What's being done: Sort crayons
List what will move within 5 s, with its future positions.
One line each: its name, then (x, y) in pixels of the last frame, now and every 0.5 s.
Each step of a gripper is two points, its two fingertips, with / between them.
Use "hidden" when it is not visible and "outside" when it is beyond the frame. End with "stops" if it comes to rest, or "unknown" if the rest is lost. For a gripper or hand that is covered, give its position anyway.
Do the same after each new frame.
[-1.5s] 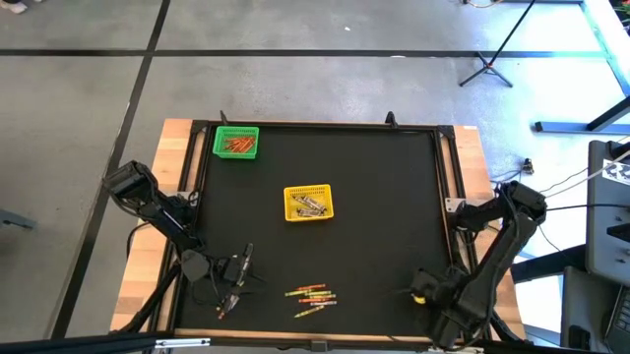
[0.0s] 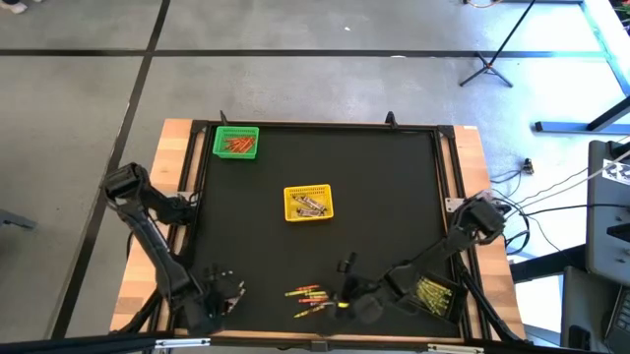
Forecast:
yellow crayon: (228, 296) (230, 294) (232, 291) (233, 289) (233, 286) (257, 277) (264, 274) (269, 270) (270, 269) (280, 268) (321, 273)
left gripper: (236, 285)/(231, 299) (234, 286)/(231, 297) (232, 288)/(231, 295) (229, 289)/(231, 293) (229, 285)/(230, 289) (256, 275)/(256, 279) (266, 271)/(265, 275) (273, 267)/(272, 271) (275, 267)/(274, 271) (278, 267)/(270, 275) (277, 270)/(264, 281)
right gripper: (321, 277)/(315, 294) (318, 276)/(312, 293) (314, 275)/(310, 291) (311, 274)/(307, 290) (310, 273)/(306, 289) (290, 264)/(292, 280) (288, 261)/(290, 278) (285, 257)/(287, 275) (280, 263)/(281, 272) (282, 265)/(282, 270) (319, 271)/(319, 275)

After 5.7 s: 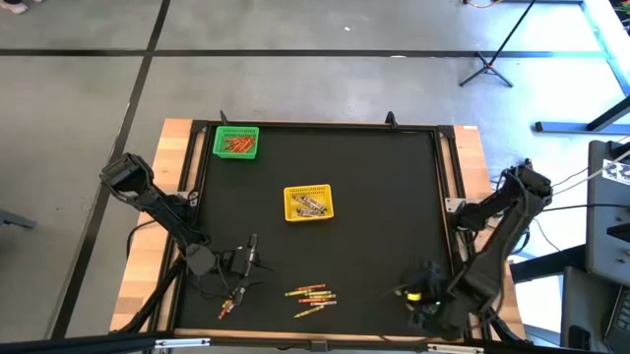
yellow crayon: (405, 288) (425, 289) (426, 291) hidden (428, 292) stops
yellow crayon: (232, 299) (232, 299) (232, 299) (232, 299) (232, 299) (234, 295) (234, 294) (231, 294) (236, 291) (258, 289) (280, 286)
left gripper: (275, 270)/(262, 283) (275, 271)/(263, 283) (276, 271)/(263, 282) (274, 273)/(264, 285) (241, 282)/(236, 295) (234, 288)/(236, 296) (231, 291)/(234, 297) (229, 293)/(231, 296) (232, 290)/(233, 293) (255, 287)/(255, 291) (278, 284)/(278, 288)
right gripper: (403, 286)/(403, 290) (424, 287)/(424, 292) (424, 285)/(422, 296) (392, 278)/(388, 292) (341, 267)/(335, 284) (334, 270)/(327, 286) (331, 270)/(324, 287) (331, 270)/(324, 287) (328, 271)/(322, 288) (315, 273)/(312, 290) (302, 276)/(302, 293)

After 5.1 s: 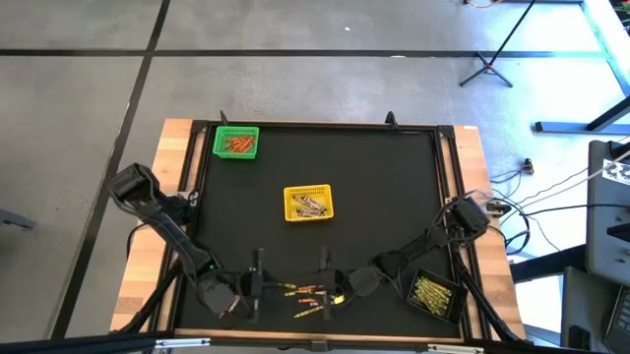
yellow crayon: (285, 285) (295, 288) (306, 289) (330, 290) (382, 289) (430, 280) (433, 284) (427, 288) (427, 288) hidden hidden
left gripper: (282, 283)/(282, 287) (295, 286)/(295, 290) (295, 287)/(292, 296) (291, 293)/(285, 306) (291, 292)/(285, 305) (291, 292)/(285, 305) (292, 291)/(285, 304) (292, 289)/(285, 302) (281, 286)/(276, 301) (257, 289)/(255, 303) (233, 291)/(233, 306)
right gripper: (299, 276)/(300, 293) (297, 283)/(298, 293) (304, 287)/(304, 291) (329, 288)/(329, 292) (380, 287)/(380, 291) (428, 278)/(427, 282) (432, 282)/(430, 286) (427, 283)/(424, 291) (413, 276)/(409, 290) (381, 265)/(374, 281) (348, 253)/(340, 272)

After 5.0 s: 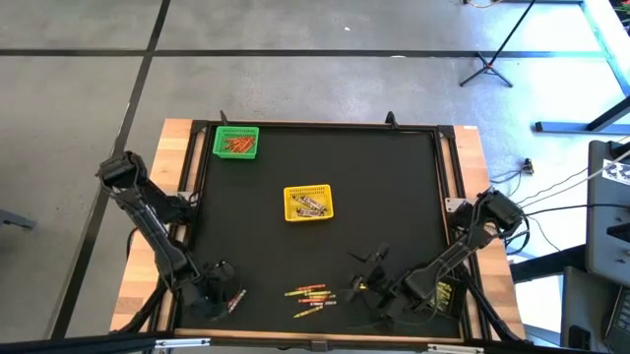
orange crayon: (232, 302) (233, 299) (231, 297) (230, 296) (231, 294) (253, 291) (278, 294) (289, 295) (296, 296) stops
left gripper: (233, 291)/(233, 306) (230, 296)/(234, 302) (228, 296)/(230, 300) (227, 295)/(229, 299) (226, 293)/(228, 297) (248, 289)/(249, 293) (275, 291)/(275, 295) (287, 292)/(287, 296) (295, 293)/(294, 297) (299, 293)/(298, 297) (300, 291)/(299, 295)
right gripper: (348, 253)/(340, 272) (348, 254)/(339, 274) (348, 256)/(339, 274) (347, 256)/(339, 274) (346, 256)/(338, 275) (338, 253)/(330, 271) (314, 275)/(310, 292) (305, 282)/(304, 299) (300, 285)/(300, 300) stops

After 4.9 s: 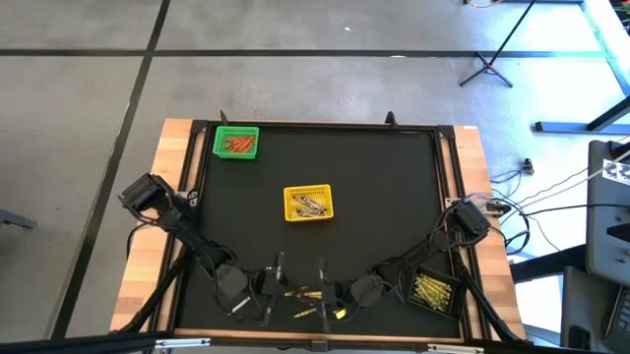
orange crayon: (299, 294) (295, 289) (276, 243) (256, 177) (244, 148) (241, 146) stops
left gripper: (300, 292)/(299, 296) (298, 287)/(297, 291) (277, 241)/(277, 245) (256, 175)/(257, 179) (243, 146)/(245, 149) (242, 143)/(245, 150) (244, 154)/(246, 163) (252, 212)/(248, 222) (241, 261)/(237, 273) (236, 294)/(234, 306) (234, 303)/(238, 311)
right gripper: (296, 288)/(297, 300) (292, 282)/(293, 299) (312, 261)/(308, 278) (336, 245)/(329, 264) (349, 238)/(341, 256) (349, 239)/(340, 256) (348, 240)/(339, 256) (344, 245)/(336, 262) (334, 261)/(328, 278) (323, 279)/(319, 296) (316, 289)/(313, 306)

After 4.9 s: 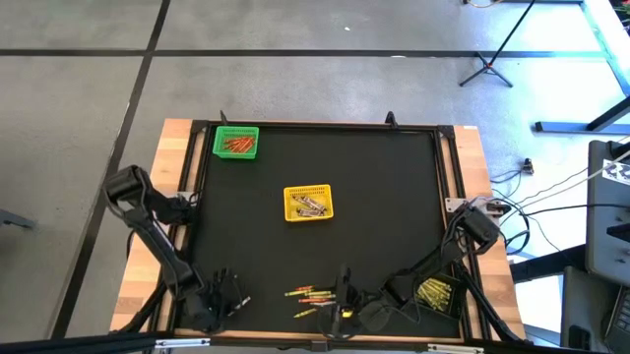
white crayon: (239, 306) (240, 308) (251, 299) (270, 283) (278, 267) (286, 254) (296, 232) (305, 209) stops
left gripper: (233, 303)/(238, 311) (236, 306)/(236, 310) (248, 297)/(248, 301) (270, 281)/(269, 285) (281, 265)/(280, 269) (287, 250)/(286, 257) (291, 235)/(291, 245) (292, 227)/(293, 240) stops
right gripper: (316, 289)/(313, 306) (316, 289)/(313, 306) (309, 280)/(306, 297) (298, 267)/(296, 285) (288, 256)/(289, 272) (291, 248)/(291, 257) (296, 230)/(296, 234) (304, 207)/(304, 211) (304, 203)/(304, 210) (305, 227)/(306, 240) (308, 259)/(311, 273)

